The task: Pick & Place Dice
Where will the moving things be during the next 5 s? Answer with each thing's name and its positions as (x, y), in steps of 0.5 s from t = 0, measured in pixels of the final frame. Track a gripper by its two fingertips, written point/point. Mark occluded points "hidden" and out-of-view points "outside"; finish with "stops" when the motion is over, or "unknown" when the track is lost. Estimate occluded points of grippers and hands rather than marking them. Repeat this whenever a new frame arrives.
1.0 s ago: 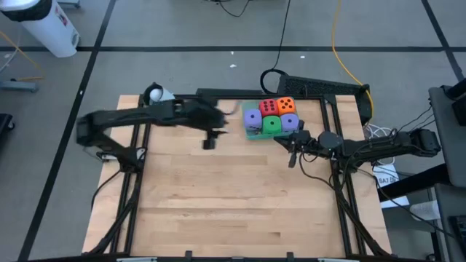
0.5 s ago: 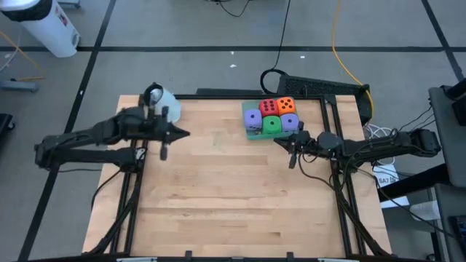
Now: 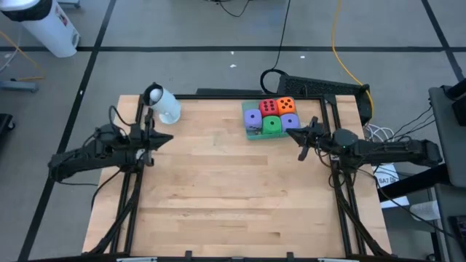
robot's left gripper: (173, 136)/(173, 136) (177, 143)/(177, 143) (183, 146)/(183, 146) (183, 141)/(183, 142) stops

